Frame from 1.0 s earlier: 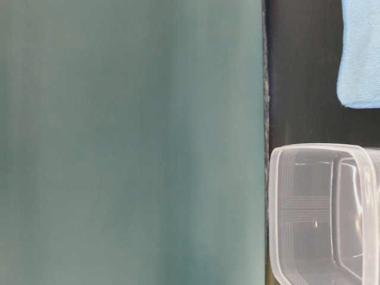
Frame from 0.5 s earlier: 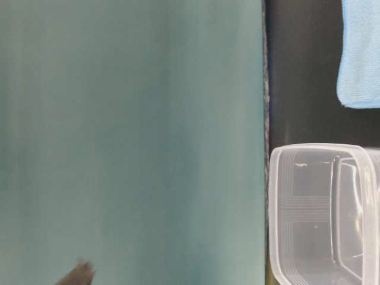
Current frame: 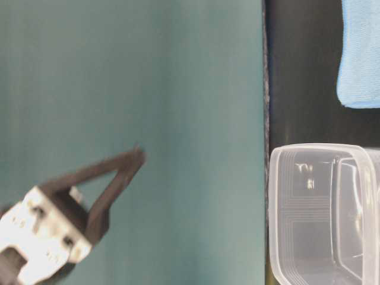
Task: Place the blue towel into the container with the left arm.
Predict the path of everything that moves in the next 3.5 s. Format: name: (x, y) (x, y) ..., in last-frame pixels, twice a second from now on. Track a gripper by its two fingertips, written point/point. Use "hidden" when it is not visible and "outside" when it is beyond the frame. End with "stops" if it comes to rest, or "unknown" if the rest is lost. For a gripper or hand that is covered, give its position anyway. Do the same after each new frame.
blue towel: (365, 50) (365, 50) (366, 49) (367, 48) (316, 92) (207, 178) (250, 212) (290, 217)
black and white robot gripper: (144, 155)/(140, 150) (253, 64)/(249, 57) outside outside outside (175, 197)/(170, 192) (232, 225)/(227, 220) (273, 230)/(268, 226)

